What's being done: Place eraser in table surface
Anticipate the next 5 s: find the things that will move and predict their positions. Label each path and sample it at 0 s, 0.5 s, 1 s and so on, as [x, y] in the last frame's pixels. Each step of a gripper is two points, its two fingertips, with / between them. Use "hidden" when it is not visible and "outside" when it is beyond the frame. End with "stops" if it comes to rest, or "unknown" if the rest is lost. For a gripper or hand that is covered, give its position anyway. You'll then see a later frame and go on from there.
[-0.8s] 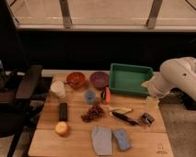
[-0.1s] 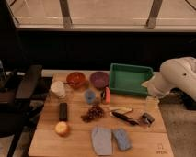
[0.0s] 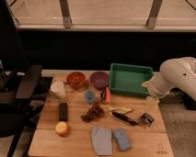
robot's right gripper: [146, 110]/[142, 88] [146, 110]/[142, 88] [146, 110]/[142, 88] [144, 109]/[137, 87] [127, 106]/[112, 88] [116, 107]/[98, 92] [113, 104]/[94, 91] [94, 101]/[75, 90] [80, 103]/[61, 95] [77, 105]/[58, 98] [74, 108]/[54, 102]

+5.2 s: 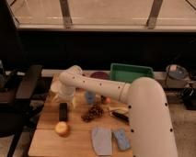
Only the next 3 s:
black rectangular eraser: [63, 112] [64, 112] [63, 113] [63, 111] [66, 107] [67, 109] [66, 112]
robot's right gripper: [73, 110]/[54, 104] [71, 113]/[56, 109] [66, 112]/[62, 111] [63, 108]/[62, 108] [69, 103]/[67, 102] [71, 106]/[70, 106] [73, 112]/[65, 107]

